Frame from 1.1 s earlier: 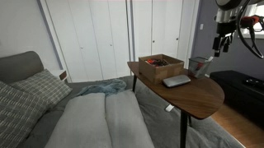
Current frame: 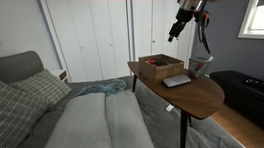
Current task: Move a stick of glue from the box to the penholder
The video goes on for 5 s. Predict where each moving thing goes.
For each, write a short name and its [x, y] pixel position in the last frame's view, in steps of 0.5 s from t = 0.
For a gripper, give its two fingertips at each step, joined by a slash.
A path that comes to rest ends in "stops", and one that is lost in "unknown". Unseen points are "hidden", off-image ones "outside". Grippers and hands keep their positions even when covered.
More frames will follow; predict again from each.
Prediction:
glue stick with orange cap: [152, 62] [152, 62] [152, 62] [152, 62] [152, 62] [152, 63] [152, 63] [151, 56] [149, 49] [176, 44] [202, 46]
gripper: [175, 37]/[170, 41] [166, 49]/[160, 53] [167, 52]/[159, 55] [165, 56]/[156, 58] [159, 57]/[151, 59] [154, 59]/[147, 61] [153, 62]/[148, 64] [152, 60]/[149, 61] [154, 48]/[152, 48] [184, 40]/[182, 41] [217, 39]/[214, 40]

